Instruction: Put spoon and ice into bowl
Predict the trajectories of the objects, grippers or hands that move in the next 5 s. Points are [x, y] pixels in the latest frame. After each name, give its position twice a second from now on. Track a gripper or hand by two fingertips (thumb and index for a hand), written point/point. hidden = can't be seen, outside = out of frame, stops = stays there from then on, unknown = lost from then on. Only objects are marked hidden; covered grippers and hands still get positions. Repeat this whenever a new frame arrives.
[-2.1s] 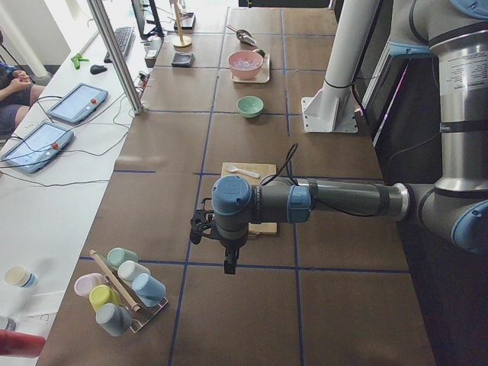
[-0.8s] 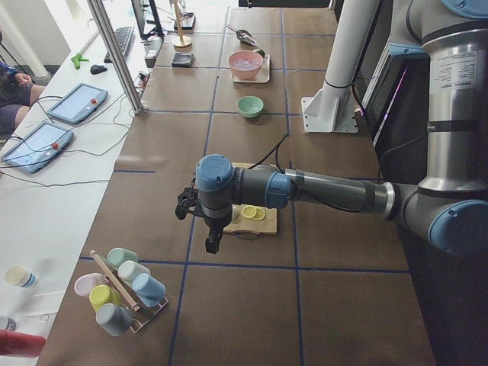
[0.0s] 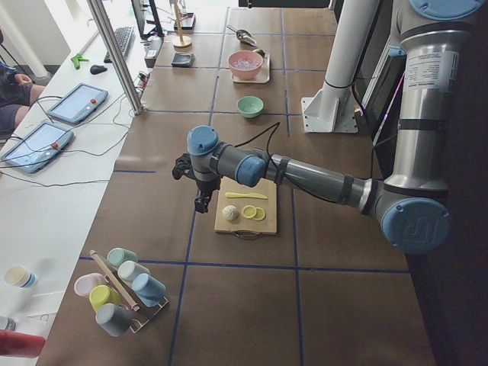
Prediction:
white plastic spoon: hidden [242, 172] [242, 172] [242, 172] [242, 172] [242, 172] [242, 171] [242, 171] [242, 171] [241, 157] [238, 136]
robot's left gripper: [208, 208]/[218, 188] [221, 190]/[227, 171] [230, 181]/[237, 165] [235, 178]/[241, 164] [238, 177]/[244, 165] [240, 177]/[245, 165] [240, 177]/[245, 166] [241, 177]/[245, 168] [242, 175]/[243, 171] [241, 167]/[242, 165] [235, 144]/[236, 141]

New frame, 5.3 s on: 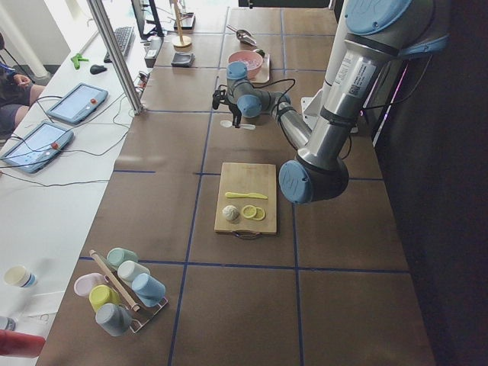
white plastic spoon: [237, 125] [249, 111] [257, 102] [256, 104] [256, 106] hidden [255, 107] stops
robot's left gripper: [239, 127]/[239, 125] [254, 109]/[255, 107] [256, 103]/[257, 101] [253, 106]/[256, 94] [238, 118]/[243, 103] [214, 167]/[224, 151] [211, 240]/[219, 215] [237, 275]/[239, 247] [243, 280]/[245, 252] stops
robot's right gripper: [253, 8]/[252, 3] [253, 8]/[252, 3] [254, 9]/[252, 3] [254, 9]/[252, 3] [253, 8]/[252, 3] [250, 8]/[248, 4] [243, 6]/[242, 2] [241, 11]/[240, 5] [239, 23]/[238, 17] [242, 45]/[239, 39] [248, 59]/[245, 52]

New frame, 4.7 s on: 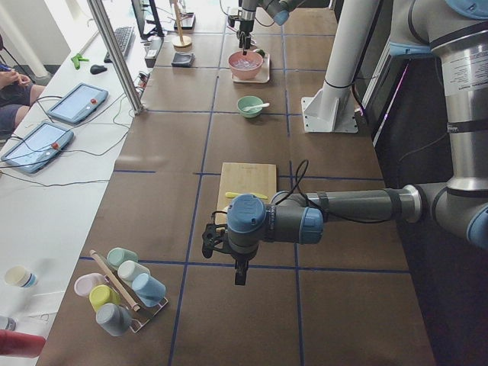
clear ice cube: [240, 66] [240, 66] [240, 66] [240, 66] [240, 66] [242, 70] [247, 86] [252, 101] [252, 105] [251, 107] [250, 110]
hand on the left: [14, 72]/[21, 75] [14, 72]/[21, 75] [14, 73]/[21, 76] [14, 73]/[21, 76] [20, 78]/[26, 81] [30, 88]/[36, 92] [31, 92]/[38, 95] [33, 96]/[39, 98] stops
robot's right gripper: [245, 53]/[241, 46] [251, 63]/[246, 56] [252, 67]/[248, 61] [250, 66]/[248, 64] [247, 65]/[246, 63] [241, 71]/[242, 69] [249, 93]/[250, 91] [255, 104]/[255, 101] [255, 106]/[255, 102] [250, 104]/[252, 94] [230, 81]/[231, 71]

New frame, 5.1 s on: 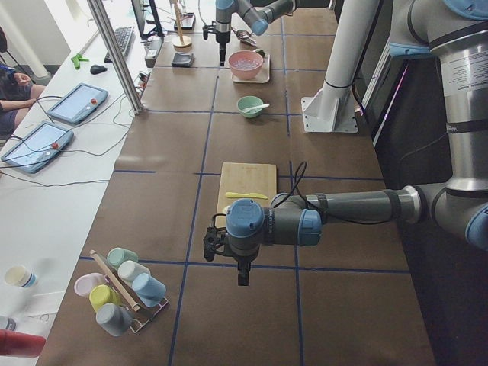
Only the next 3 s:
hand on the left: [33, 100]/[38, 101] [33, 99]/[39, 99] [33, 98]/[39, 98] [33, 97]/[40, 96] [33, 96]/[39, 95] [32, 92]/[38, 92] [28, 83]/[35, 86]
robot's left gripper: [245, 278]/[246, 250] [244, 268]/[245, 239] [246, 264]/[247, 236] [247, 265]/[248, 237] [248, 266]/[248, 238] [248, 266]/[248, 237] [253, 270]/[253, 241]
robot's right gripper: [226, 72]/[226, 62] [224, 38]/[222, 30] [237, 22]/[235, 14] [247, 14]/[247, 7] [251, 5]/outside stops

